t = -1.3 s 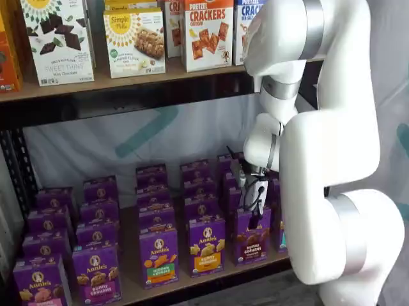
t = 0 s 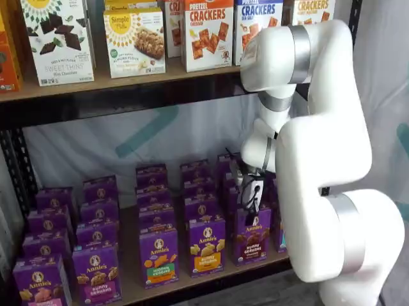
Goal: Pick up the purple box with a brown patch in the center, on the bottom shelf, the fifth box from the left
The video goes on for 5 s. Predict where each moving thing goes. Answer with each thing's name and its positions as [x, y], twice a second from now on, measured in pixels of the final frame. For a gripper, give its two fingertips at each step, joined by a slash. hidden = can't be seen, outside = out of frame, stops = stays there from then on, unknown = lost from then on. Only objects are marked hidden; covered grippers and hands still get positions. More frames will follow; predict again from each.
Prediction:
purple chocolate Bunny Grahams box: [252, 236] [252, 236] [252, 236] [252, 236] [252, 236] [252, 236] [253, 236] [253, 236] [254, 241] [256, 248] [261, 252]
robot gripper: [249, 225]/[245, 215] [251, 228]/[247, 217] [252, 230]/[248, 219] [252, 230]/[248, 220] [252, 232]/[248, 222] [251, 232]/[248, 224] [250, 231]/[248, 225] [250, 230]/[247, 225] [250, 234]/[248, 229] [253, 240]/[251, 234] [258, 244]/[256, 238]

